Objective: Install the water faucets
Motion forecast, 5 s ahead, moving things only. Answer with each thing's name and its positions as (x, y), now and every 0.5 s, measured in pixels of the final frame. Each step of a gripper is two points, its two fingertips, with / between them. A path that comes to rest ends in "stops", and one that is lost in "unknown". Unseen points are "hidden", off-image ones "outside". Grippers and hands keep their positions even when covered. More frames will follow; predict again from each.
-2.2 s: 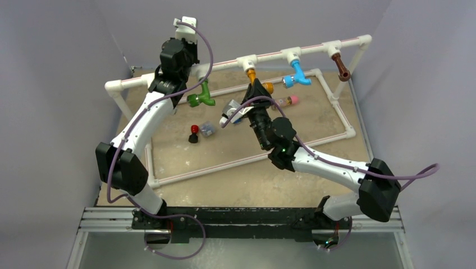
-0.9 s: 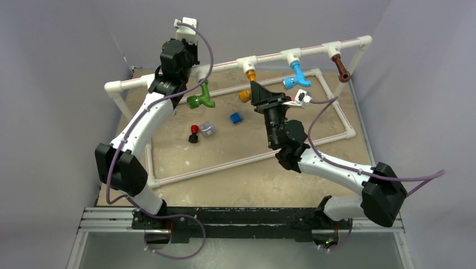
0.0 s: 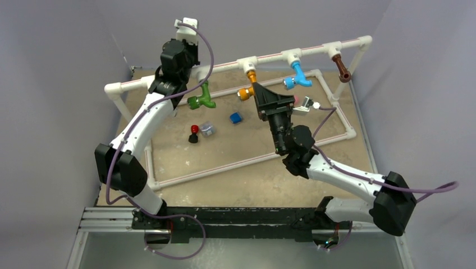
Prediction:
robot's right gripper: (254, 83)/(255, 90) (258, 89)/(267, 96) (260, 93)/(284, 84) (257, 102)/(271, 82) (256, 97)/(259, 82) (248, 89)/(248, 83) (246, 88)/(251, 81) (244, 82)/(255, 80) (253, 81)/(259, 84) (258, 84)/(257, 87) (257, 86)/(256, 94)

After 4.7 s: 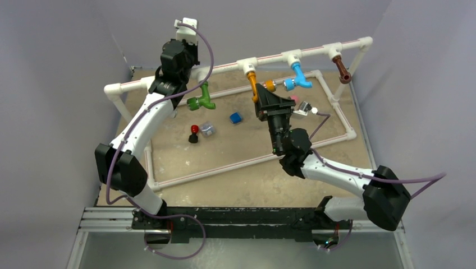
robot's right gripper: (257, 84)/(255, 89) (258, 88)/(261, 96) (257, 96)/(278, 92) (263, 100)/(283, 80) (260, 100)/(266, 82) (257, 89)/(259, 80) (257, 85)/(259, 81) (251, 86)/(257, 83) (248, 86)/(253, 86) (250, 86)/(251, 88) (253, 86)/(249, 93)

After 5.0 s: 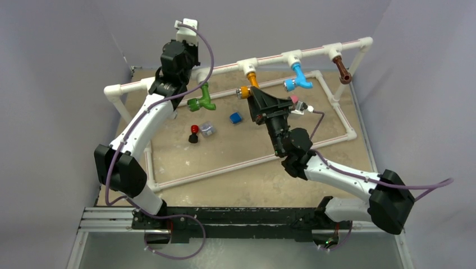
robot's right gripper: (253, 86)/(249, 93) (258, 91)/(257, 98) (249, 102)/(265, 98) (260, 94)/(282, 76) (255, 102)/(265, 83) (252, 92)/(258, 79) (250, 85)/(253, 81) (248, 85)/(255, 82) (249, 84)/(255, 85) (253, 86)/(253, 89) (251, 86)/(248, 93)

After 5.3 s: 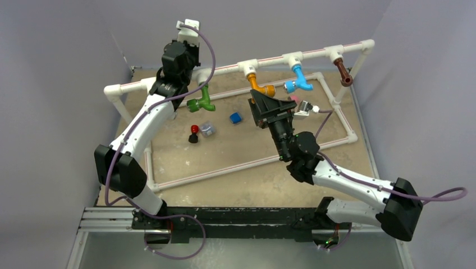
robot's right gripper: (253, 89)/(251, 98) (255, 101)/(264, 105) (258, 101)/(280, 89) (249, 104)/(267, 86) (252, 92)/(260, 85) (253, 89)/(258, 86) (249, 89)/(254, 89) (250, 88)/(251, 91) (251, 88)/(250, 91) (252, 90)/(250, 99) (247, 103)/(258, 103)

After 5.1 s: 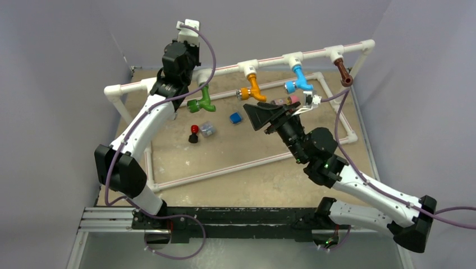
robot's right gripper: (246, 103)/(258, 102) (253, 106)/(274, 89) (251, 102)/(263, 86) (249, 92)/(255, 84) (248, 90)/(252, 86) (248, 88)/(255, 85) (249, 87)/(256, 87) (252, 90)/(255, 92) (252, 91)/(253, 94) (243, 94)/(252, 98) (254, 102)/(273, 101)

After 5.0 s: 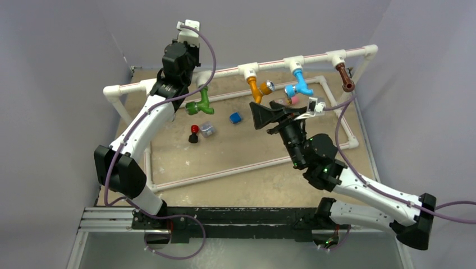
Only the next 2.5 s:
robot's left gripper: (191, 44)/(194, 45) (194, 41)/(199, 41) (175, 15)/(181, 16) (180, 83)/(184, 86) (175, 137)/(180, 139) (160, 144)/(166, 147)
robot's right gripper: (252, 102)/(270, 101) (271, 117)/(296, 118) (294, 120)/(318, 124) (310, 116)/(332, 123) (306, 120)/(327, 125) (307, 117)/(327, 122)

